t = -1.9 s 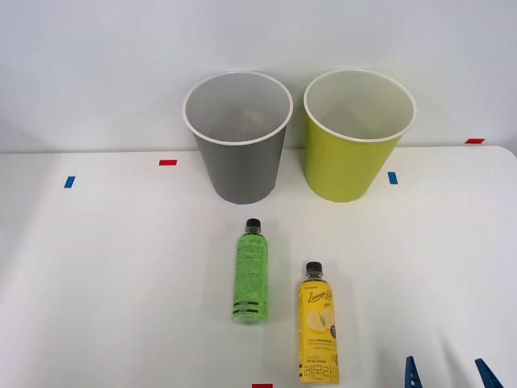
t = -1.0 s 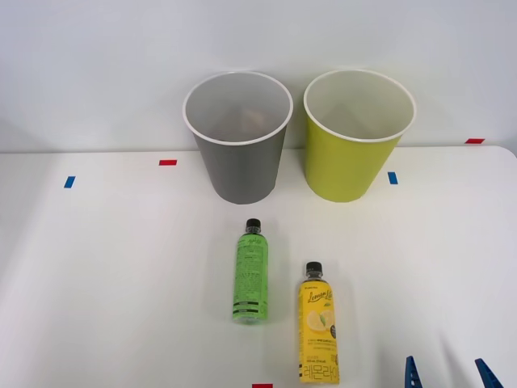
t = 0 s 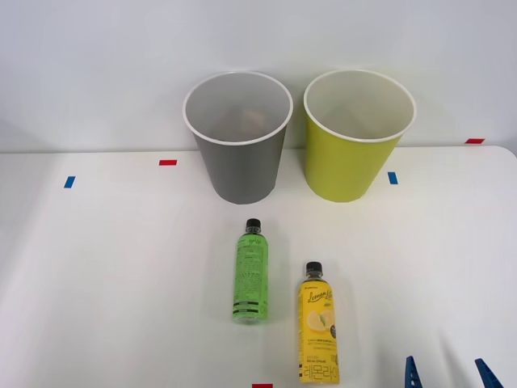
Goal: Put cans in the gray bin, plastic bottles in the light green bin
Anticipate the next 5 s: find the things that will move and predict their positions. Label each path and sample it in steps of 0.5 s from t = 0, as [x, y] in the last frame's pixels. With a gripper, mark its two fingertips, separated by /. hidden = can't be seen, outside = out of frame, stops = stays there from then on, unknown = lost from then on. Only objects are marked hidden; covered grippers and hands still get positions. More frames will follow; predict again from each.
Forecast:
robot's right gripper: [414, 361]/[477, 364] [413, 362]/[476, 364] [416, 342]/[476, 343] [410, 331]/[469, 335] [390, 324]/[445, 331] [364, 312]/[414, 330] [348, 309]/[400, 326] [328, 318]/[382, 334] [313, 308]/[365, 326] [302, 307]/[355, 323] [296, 304]/[349, 318]

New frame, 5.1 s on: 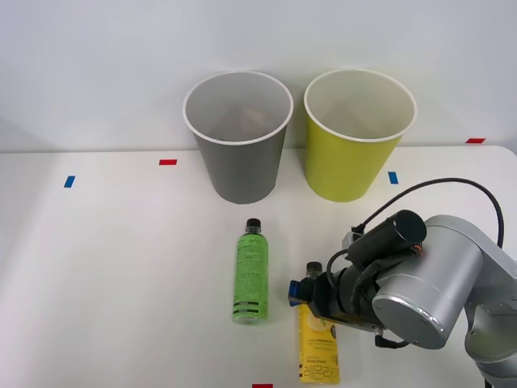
yellow plastic bottle: [318, 325] [318, 325] [318, 325] [318, 323] [322, 318] [347, 289] [358, 258] [342, 183] [345, 125] [354, 74] [360, 39]
robot's right gripper: [295, 303]/[347, 318] [294, 303]/[345, 316] [286, 306]/[336, 318] [299, 306]/[317, 310] [308, 297]/[318, 298] [332, 268]/[342, 266] [331, 228]/[341, 226] [318, 150]/[328, 149] [330, 90]/[340, 90] [343, 40]/[353, 40] [357, 5]/[366, 6]

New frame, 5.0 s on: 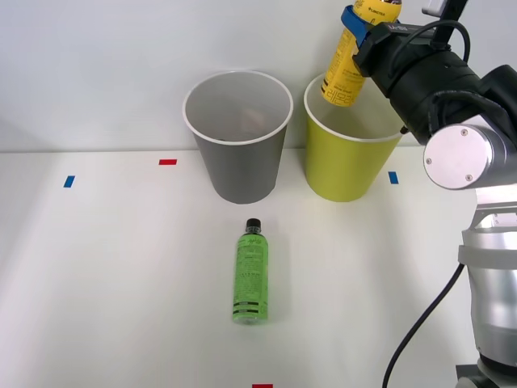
yellow plastic bottle: [360, 39] [372, 31] [336, 133] [341, 138] [347, 143] stops
robot's right gripper: [357, 5]/[366, 6] outside [340, 3]/[388, 7] [362, 50]/[416, 50] [399, 115]/[458, 112] [425, 189]/[487, 186] [439, 241]/[500, 246] [434, 260]/[499, 267] [423, 261]/[487, 268] [418, 279]/[482, 284] [415, 318]/[484, 313]

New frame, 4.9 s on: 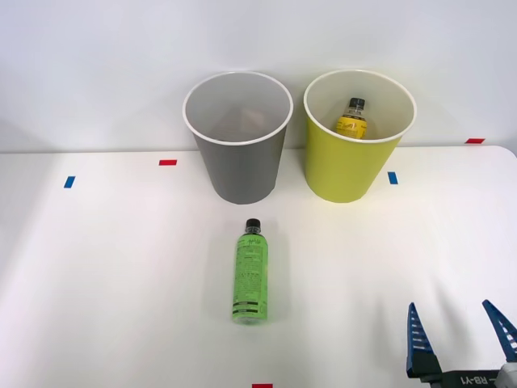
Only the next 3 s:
robot's right gripper: [416, 309]/[484, 306] [410, 331]/[475, 324] [418, 336]/[474, 334] [427, 350]/[484, 347] [431, 350]/[489, 348] stops

